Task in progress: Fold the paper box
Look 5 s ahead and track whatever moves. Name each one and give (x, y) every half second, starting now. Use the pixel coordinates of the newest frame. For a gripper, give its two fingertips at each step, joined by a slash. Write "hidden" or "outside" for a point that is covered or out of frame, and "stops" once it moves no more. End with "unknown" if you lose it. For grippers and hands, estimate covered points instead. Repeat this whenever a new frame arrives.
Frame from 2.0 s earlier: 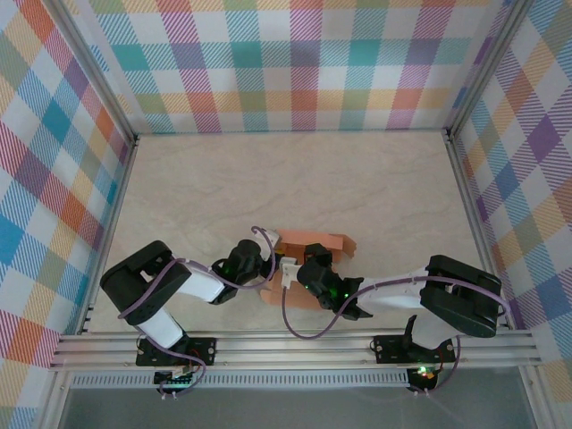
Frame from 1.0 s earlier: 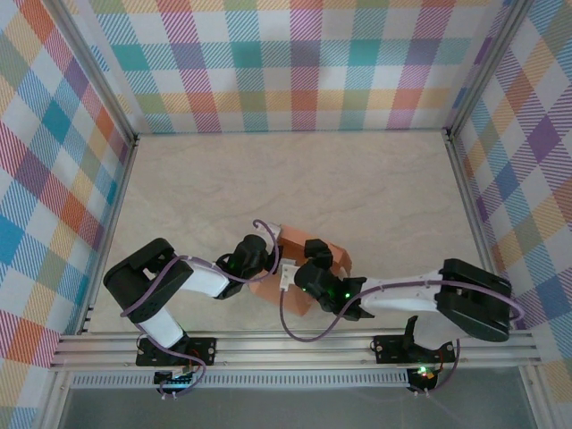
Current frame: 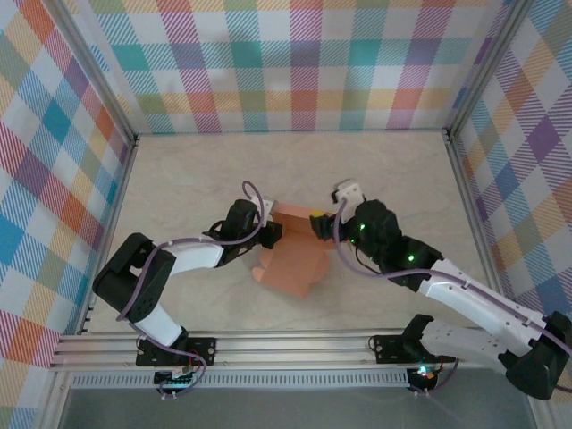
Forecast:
orange paper box: (297, 248) (287, 248) (278, 248) (274, 251) (268, 254) (268, 256) (274, 256) stops
robot's left gripper: (281, 227)/(281, 227) (278, 216)/(279, 216) (254, 231)/(255, 231) (243, 238)/(243, 239) (238, 238)/(239, 238) (248, 235)/(252, 240) (250, 233)/(257, 240) (254, 226)/(260, 233) (258, 228)/(258, 228) (261, 206)/(273, 219) (230, 175)/(262, 189)
robot's right gripper: (314, 212)/(339, 199) (337, 187)/(360, 188) (334, 202)/(354, 204) (314, 219)/(323, 222) (303, 224)/(311, 229) (302, 226)/(310, 231) (299, 231)/(306, 235) (298, 232)/(306, 237) (298, 231)/(305, 236) (310, 223)/(319, 227) (311, 221)/(324, 222)

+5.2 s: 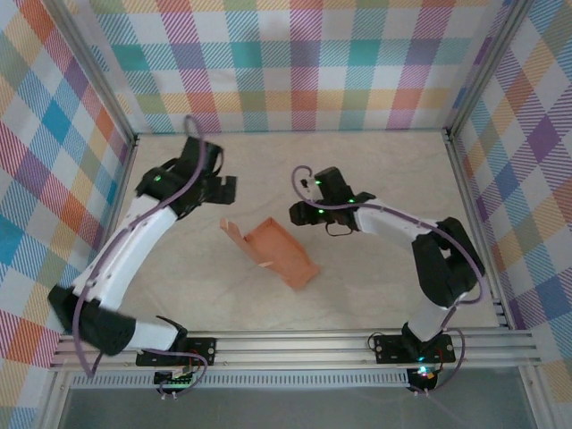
orange paper box: (274, 252) (274, 252) (269, 241) (294, 224) (299, 221) (299, 221) (301, 219) (301, 213) (302, 206) (304, 199) (304, 201)
robot's left gripper: (188, 182)/(226, 186) (145, 238)/(182, 227) (164, 240)/(199, 232) (182, 237)/(214, 229) (198, 239)/(229, 232) (197, 240)/(229, 233) (198, 243)/(229, 236) (198, 244)/(230, 237) (200, 244)/(231, 237) (205, 241)/(236, 235) (206, 239)/(236, 232)
robot's right gripper: (292, 215)/(306, 212) (275, 227)/(282, 223) (287, 217)/(287, 217) (326, 213)/(327, 213) (317, 205)/(334, 199) (316, 199)/(324, 185) (316, 204)/(320, 196) (317, 202)/(318, 198) (322, 201)/(322, 201) (335, 199)/(335, 199) (334, 216)/(334, 216)

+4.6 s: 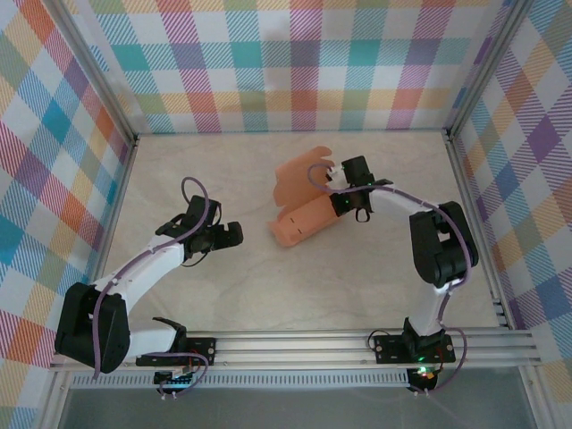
robot's left gripper: (205, 241)/(236, 234) (206, 240)/(236, 232) (206, 244)/(236, 236) (206, 245)/(236, 236) (211, 245)/(239, 235) (232, 239)/(244, 232) (254, 237)/(261, 232) (263, 233)/(264, 232) (267, 230)/(267, 230) (268, 228)/(268, 228) (243, 233)/(268, 222)
robot's right gripper: (337, 201)/(337, 201) (333, 217)/(333, 217) (327, 215)/(341, 212) (327, 215)/(336, 213) (331, 218)/(334, 217) (332, 217)/(334, 217) (334, 218)/(335, 217) (334, 217)/(336, 217) (334, 217)/(336, 217) (338, 217)/(339, 217) (341, 219)/(342, 219)

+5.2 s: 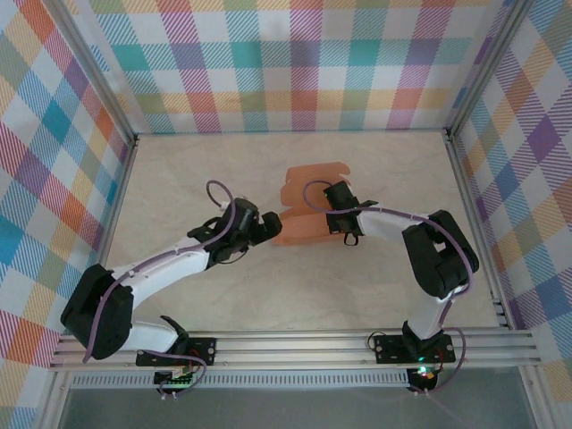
robot's left gripper: (248, 236)/(275, 223) (279, 240)/(292, 228) (293, 237)/(302, 228) (304, 238)/(311, 233) (297, 237)/(307, 231) (263, 221)/(284, 217) (267, 211)/(280, 208) (285, 216)/(298, 214) (290, 218)/(301, 217) (289, 220)/(301, 217) (279, 223)/(293, 220)

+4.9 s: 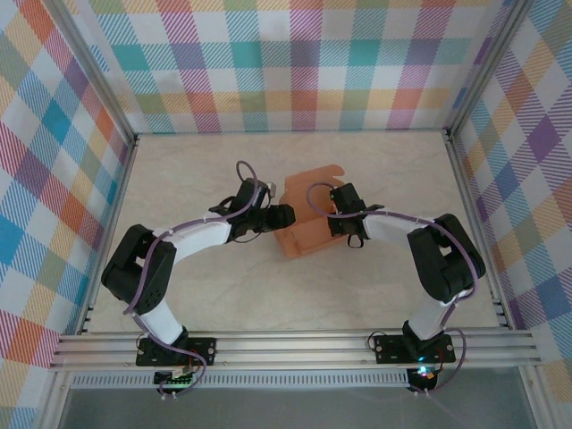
orange paper box: (311, 212) (309, 209) (309, 208) (308, 207) (308, 206) (309, 206) (310, 207) (311, 206) (311, 207) (315, 202) (322, 192)
robot's left gripper: (280, 221)/(293, 218) (257, 215)/(277, 211) (274, 222)/(285, 220) (283, 223)/(295, 221) (296, 218)/(308, 214) (281, 220)/(294, 215) (280, 241)/(295, 235) (297, 234)/(310, 228) (282, 228)/(298, 222) (226, 243)/(239, 232) (255, 230)/(266, 221)

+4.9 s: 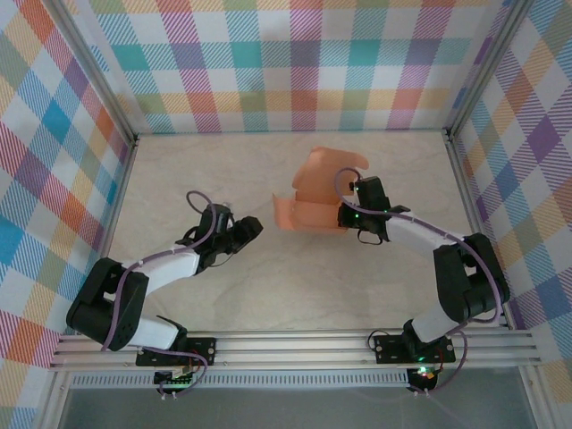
orange paper box: (322, 192) (323, 191) (324, 191) (322, 197) (319, 202) (316, 205) (317, 203) (318, 201) (318, 198) (319, 199) (321, 204)
robot's left gripper: (249, 236)/(260, 227) (270, 219)/(280, 211) (281, 215)/(287, 211) (288, 221)/(292, 217) (291, 225)/(293, 224) (294, 225)/(297, 222) (283, 218)/(288, 214) (249, 222)/(257, 214) (270, 226)/(278, 219) (287, 220)/(291, 216) (294, 226)/(297, 223)

